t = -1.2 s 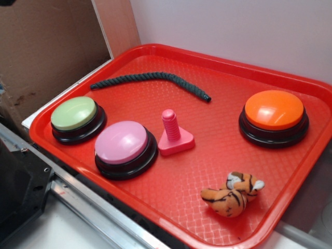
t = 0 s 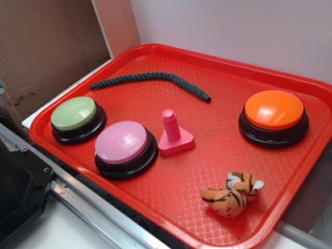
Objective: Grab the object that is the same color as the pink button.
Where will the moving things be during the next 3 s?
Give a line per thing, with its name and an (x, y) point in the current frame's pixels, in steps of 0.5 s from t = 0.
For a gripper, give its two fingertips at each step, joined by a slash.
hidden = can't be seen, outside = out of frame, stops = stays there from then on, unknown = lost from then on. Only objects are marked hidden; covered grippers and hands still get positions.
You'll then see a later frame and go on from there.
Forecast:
robot's right gripper: outside (128, 16)/(144, 27) (166, 56)/(174, 69) (180, 91)/(183, 112) (178, 110)/(175, 134) (159, 120)/(158, 145) (173, 117)/(173, 139)

